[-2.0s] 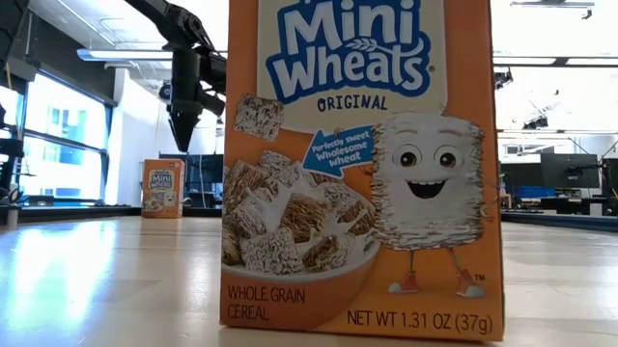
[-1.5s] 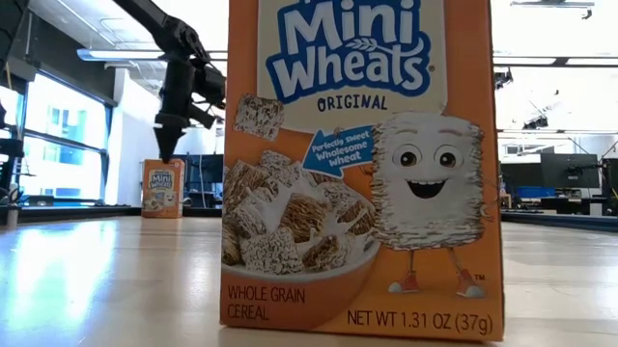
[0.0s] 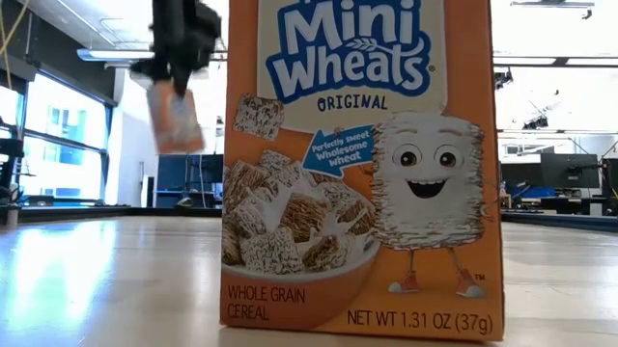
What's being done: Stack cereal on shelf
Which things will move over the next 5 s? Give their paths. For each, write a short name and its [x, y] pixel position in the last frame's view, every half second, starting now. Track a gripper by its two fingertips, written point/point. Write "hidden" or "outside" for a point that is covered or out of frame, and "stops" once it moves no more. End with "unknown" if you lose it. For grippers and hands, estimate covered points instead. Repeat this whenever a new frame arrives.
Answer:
robot's left gripper: [166, 104]/[177, 100] [220, 34]/[237, 23] [274, 51]/[289, 39] [263, 59]/[281, 47] [264, 70]/[288, 55] [269, 62]/[291, 44] [268, 42]/[285, 21] [240, 29]/[241, 27] [241, 101]/[241, 101] [266, 99]/[266, 99] [290, 110]/[290, 110]

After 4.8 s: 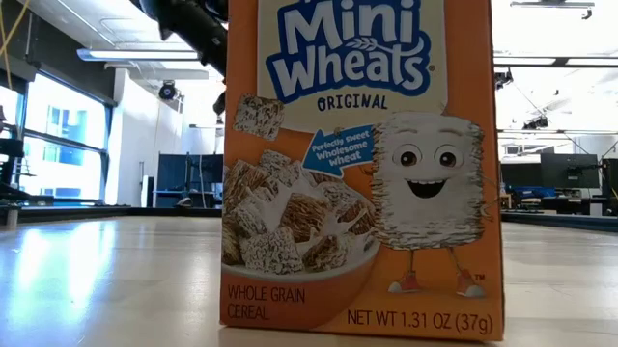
orange Mini-Wheats cereal box: [361, 156] [361, 156] [361, 156] [361, 156] [361, 156] [361, 156] [361, 156] [335, 144] [308, 132] [178, 72] [134, 68]
robot's left gripper: [285, 109]/[285, 109] [286, 102]/[286, 102] [292, 92]/[292, 92] [300, 88]/[300, 88] [286, 58]/[286, 58] [265, 29]/[265, 29] [233, 14]/[233, 14] [230, 25]/[230, 25] [208, 21]/[208, 21] [169, 19]/[169, 19] [136, 16]/[136, 16]
robot's right gripper: [386, 29]/[386, 29] [380, 55]/[380, 55] [355, 106]/[355, 106] [351, 103]/[351, 103] [368, 72]/[368, 72] [395, 9]/[395, 9] outside outside/[389, 25] [377, 12]/[391, 92] outside [157, 26]/[190, 53]

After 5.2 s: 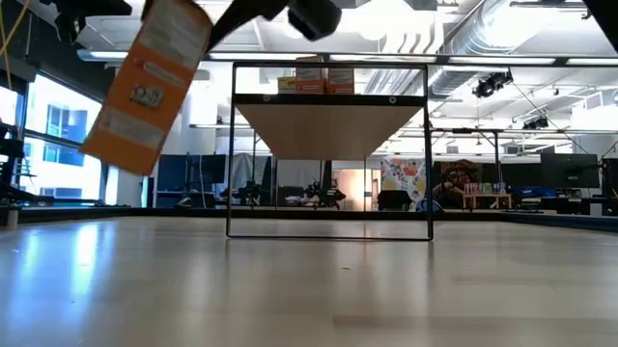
orange Mini-Wheats cereal box: [147, 85] [150, 128] [106, 181] [62, 221] [56, 221] [56, 221] [55, 221] [51, 220] [48, 220] [51, 223] [58, 229]
robot's left gripper: [133, 14]/[133, 14] [133, 14]/[133, 14] [133, 14]/[133, 14] [124, 12]/[124, 12] [96, 75]/[96, 75] [74, 147]/[74, 147] [55, 175]/[55, 175] [28, 193]/[28, 193] outside [14, 196]/[14, 196] outside
robot's right gripper: [162, 55]/[196, 79] [172, 86]/[210, 109] [156, 79]/[215, 115] outside outside outside outside outside outside outside outside

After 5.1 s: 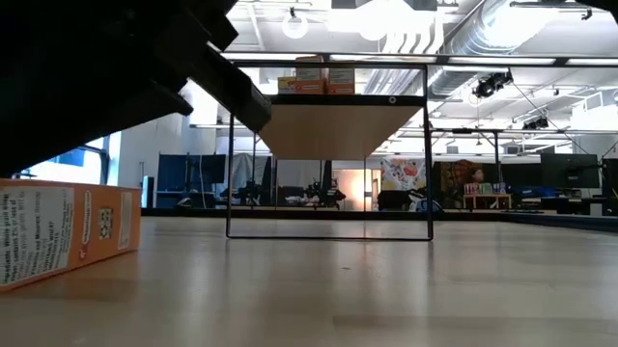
orange Mini-Wheats cereal box: [60, 230] [67, 230] [73, 232] [80, 235] [87, 237] [90, 238] [86, 215] [76, 175] [77, 135] [77, 141] [64, 147]
robot's left gripper: outside outside outside outside outside outside outside outside [56, 60]/[56, 60] [89, 75]/[89, 75] [102, 50]/[101, 38]
robot's right gripper: outside [75, 163]/[75, 163] outside outside outside [201, 153]/[201, 153] [176, 254]/[176, 254] [179, 252]/[179, 252] [165, 232]/[165, 232] [145, 222]/[145, 222] [116, 201]/[116, 201]

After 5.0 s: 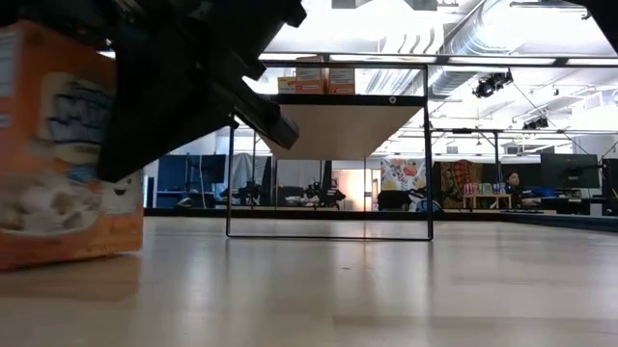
orange Mini-Wheats cereal box: [64, 147] [59, 145] [39, 203] [33, 219] [40, 220] [49, 222] [55, 156] [39, 141] [31, 143] stops
robot's left gripper: [102, 50]/[101, 38] [46, 20]/[44, 12] outside [15, 171]/[16, 169] outside [15, 199]/[15, 198] [39, 151]/[39, 151] [37, 127]/[37, 126] [1, 54]/[0, 53] outside outside
robot's right gripper: [116, 201]/[116, 201] [73, 169]/[73, 169] [60, 142]/[60, 142] [73, 164]/[73, 164] [89, 166]/[89, 166] [82, 215]/[82, 215] [86, 239]/[86, 239] [88, 252]/[88, 252] [69, 190]/[69, 190] [48, 161]/[48, 161] [109, 192]/[109, 192]

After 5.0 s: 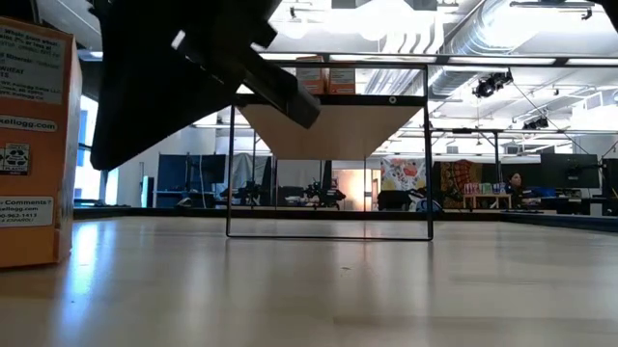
orange Mini-Wheats cereal box: [29, 145] [37, 145] [40, 145] [43, 147] [43, 147] [43, 147] [43, 147] [43, 147] [43, 147] [41, 114] [120, 29]
robot's left gripper: outside [60, 108]/[60, 107] [59, 60]/[59, 59] [12, 28]/outside outside outside [53, 47]/outside outside/[75, 37] outside/[52, 71] outside/[38, 63] outside
robot's right gripper: [109, 192]/[109, 192] [55, 154]/[55, 154] [17, 123]/[17, 123] [158, 69]/[158, 69] outside outside outside outside stops

